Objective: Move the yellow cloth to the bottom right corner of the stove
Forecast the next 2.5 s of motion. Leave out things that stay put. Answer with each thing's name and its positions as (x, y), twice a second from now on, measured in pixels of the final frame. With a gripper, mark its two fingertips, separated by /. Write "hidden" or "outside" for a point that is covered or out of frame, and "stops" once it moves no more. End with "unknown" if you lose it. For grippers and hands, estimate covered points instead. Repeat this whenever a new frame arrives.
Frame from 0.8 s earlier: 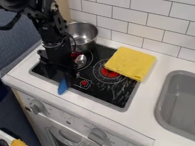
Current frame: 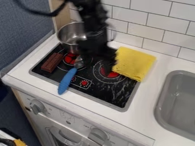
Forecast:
yellow cloth: (131, 63) (131, 63) (131, 63) (124, 73) (111, 94) (109, 98)
black robot gripper: (87, 66)/(107, 75) (103, 62)/(122, 70) (120, 58)/(138, 65) (113, 67)/(131, 75) (97, 92)/(116, 104) (94, 95)/(113, 108)

